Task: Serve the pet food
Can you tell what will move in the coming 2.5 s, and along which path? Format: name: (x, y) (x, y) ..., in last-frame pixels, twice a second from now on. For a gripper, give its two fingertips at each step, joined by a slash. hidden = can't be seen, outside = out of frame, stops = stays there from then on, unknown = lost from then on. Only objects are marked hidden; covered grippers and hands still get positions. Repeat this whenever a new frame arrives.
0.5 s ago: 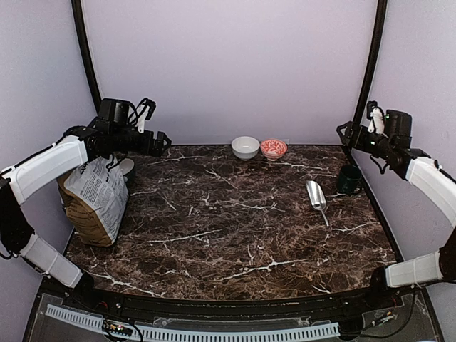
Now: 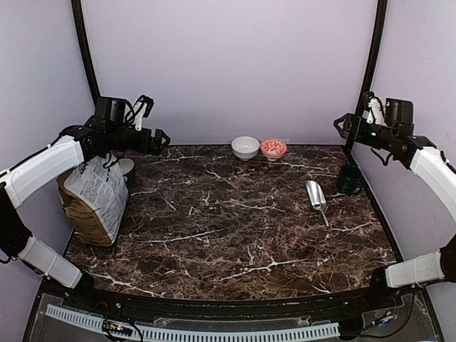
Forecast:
right gripper: (333, 123)/(336, 121) (321, 135)/(324, 132) (322, 148)/(326, 144) (325, 157)/(328, 153) (324, 158)/(327, 154) (327, 155)/(331, 152)

